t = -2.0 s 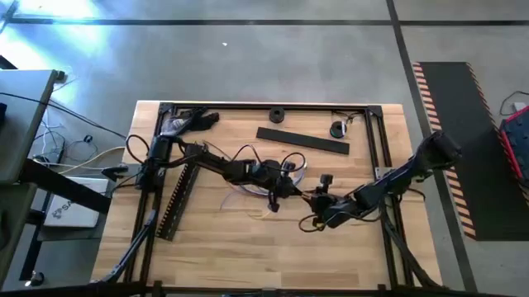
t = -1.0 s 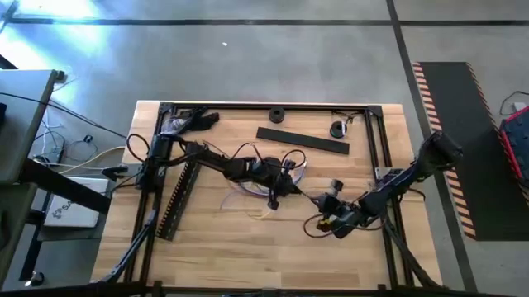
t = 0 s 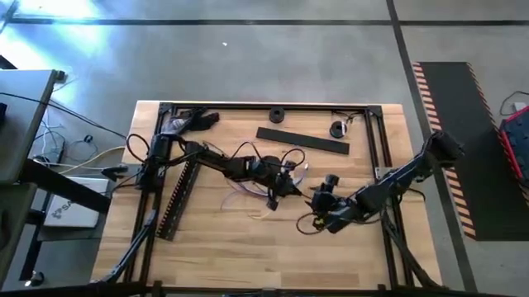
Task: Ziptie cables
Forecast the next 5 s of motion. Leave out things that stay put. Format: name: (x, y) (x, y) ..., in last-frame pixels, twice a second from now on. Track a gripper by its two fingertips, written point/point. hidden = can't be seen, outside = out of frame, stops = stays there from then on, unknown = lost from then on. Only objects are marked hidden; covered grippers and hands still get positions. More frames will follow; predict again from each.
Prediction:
right gripper: (309, 188)/(305, 201) (303, 192)/(302, 200) (302, 195)/(301, 196) (307, 196)/(305, 199) (312, 197)/(309, 202) (315, 195)/(312, 203) (310, 194)/(307, 202) (307, 196)/(306, 199) (307, 196)/(306, 198) (307, 196)/(306, 198) (315, 199)/(313, 205)

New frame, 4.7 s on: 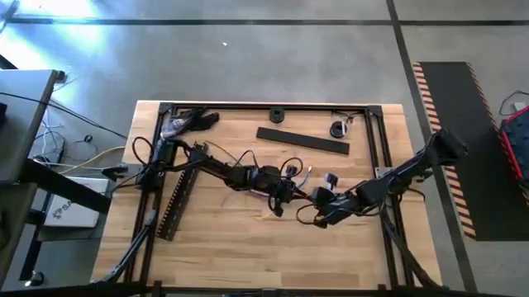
bundle of coloured cables: (264, 192) (264, 188) (264, 189) (265, 191) (265, 191) (265, 191) (267, 193) (268, 196) (276, 200) stops
black zip tie: (305, 197) (308, 188) (305, 191) (306, 195) (306, 196) (307, 196) (317, 205) (325, 214) (336, 223) (337, 229) (337, 233)
black zip tie: (231, 158) (231, 158) (232, 158) (233, 158) (234, 158) (234, 158) (236, 158) (241, 158) (252, 158) stops
left gripper: (308, 196)/(306, 198) (306, 186)/(305, 188) (306, 190)/(305, 192) (306, 193)/(305, 195) (306, 195)/(305, 196) (305, 194)/(304, 196) (305, 194)/(304, 196) (303, 196)/(303, 198) (301, 189)/(300, 190) (283, 185)/(281, 193) (269, 181)/(266, 192)
right gripper: (307, 196)/(306, 198) (321, 200)/(317, 210) (320, 207)/(317, 211) (312, 198)/(310, 204) (307, 195)/(306, 199) (315, 201)/(314, 203) (333, 219)/(332, 220) (348, 233)/(347, 234) (355, 240)/(354, 242) (345, 222)/(343, 235) (325, 206)/(323, 222)

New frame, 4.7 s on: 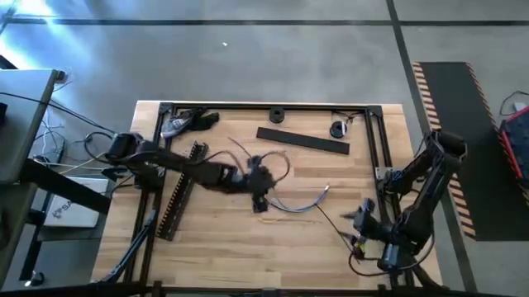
black zip tie: (252, 158) (252, 158) (252, 158) (256, 157) (260, 156) (263, 156) (265, 157) (269, 158) (269, 159) (269, 160) (272, 165)
left gripper: (276, 183)/(274, 194) (265, 179)/(262, 191) (254, 176)/(250, 188) (248, 181)/(244, 194) (243, 187)/(238, 201) (240, 189)/(235, 204) (240, 187)/(235, 203) (233, 192)/(227, 205) (243, 190)/(241, 199) (254, 187)/(255, 192) (253, 188)/(254, 192)
right gripper: (341, 215)/(339, 233) (315, 199)/(312, 214) (288, 183)/(286, 196) (281, 174)/(277, 185) (274, 165)/(268, 174) (269, 160)/(264, 166) (269, 163)/(268, 164) (272, 162)/(270, 163) (280, 173)/(278, 175) (288, 185)/(286, 186) (285, 182)/(283, 184)

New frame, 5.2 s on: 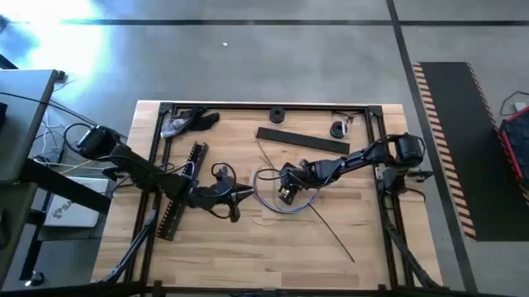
black zip tie: (274, 167) hidden hidden (304, 208) (303, 207) (301, 205) (303, 210) (300, 214) (298, 217) (297, 214) (299, 218)
left gripper: (253, 188)/(254, 192) (258, 192)/(258, 197) (265, 196)/(265, 202) (276, 202)/(276, 208) (277, 210)/(278, 215) (276, 210)/(277, 215) (291, 210)/(291, 215) (308, 212)/(309, 222) (317, 214)/(318, 226) (319, 217)/(319, 220) (315, 220)/(315, 221)
right gripper: (283, 181)/(282, 183) (298, 187)/(297, 189) (314, 200)/(313, 202) (332, 224)/(331, 225) (329, 224)/(328, 226) (325, 220)/(324, 222) (328, 224)/(328, 226) (325, 227)/(324, 228) (320, 227)/(319, 229) (318, 225)/(317, 226) (323, 226)/(321, 234)

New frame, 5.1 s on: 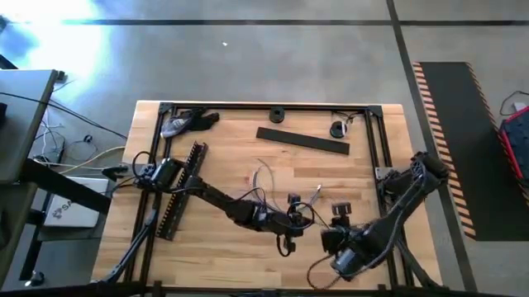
black zip tie: (300, 219) (303, 224) (302, 226) (302, 227) (302, 228) (299, 226) (293, 213) (287, 204) (283, 213) (284, 213) (285, 209)
left gripper: (314, 220)/(314, 222) (315, 228)/(315, 229) (314, 231)/(314, 232) (314, 232)/(314, 233) (311, 234)/(311, 235) (309, 236)/(309, 238) (310, 236)/(310, 238) (310, 234)/(310, 235) (312, 228)/(312, 230) stops
right gripper: (325, 227)/(322, 236) (332, 226)/(333, 241) (328, 228)/(327, 244) (325, 242)/(324, 250) (323, 244)/(322, 246) (320, 243)/(320, 244) (317, 240)/(316, 242) (313, 238)/(313, 240) stops

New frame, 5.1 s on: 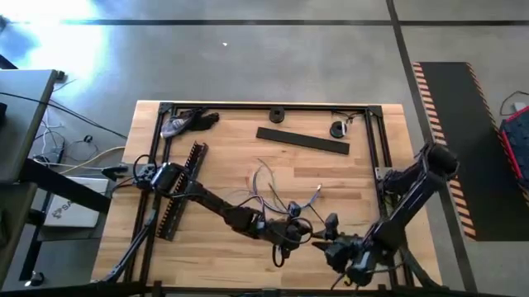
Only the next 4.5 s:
black zip tie: (285, 208) (285, 206) (285, 206) (297, 229) (309, 251) (313, 259) (312, 258) (311, 257) (310, 253) (309, 247)
left gripper: (312, 229)/(312, 231) (312, 230)/(312, 232) (312, 230)/(312, 232) (303, 224)/(302, 231) (294, 218)/(292, 230) (290, 214)/(286, 226) (291, 210)/(283, 220) (291, 207)/(280, 214) (290, 207)/(281, 211) (290, 209)/(284, 212)
right gripper: (312, 234)/(312, 243) (312, 232)/(310, 240) (309, 233)/(308, 236) (319, 247)/(318, 249) (329, 260)/(328, 262) (334, 265)/(333, 267) (334, 265)/(334, 266) (335, 264)/(334, 266) (329, 259)/(328, 261) (318, 251)/(318, 253)

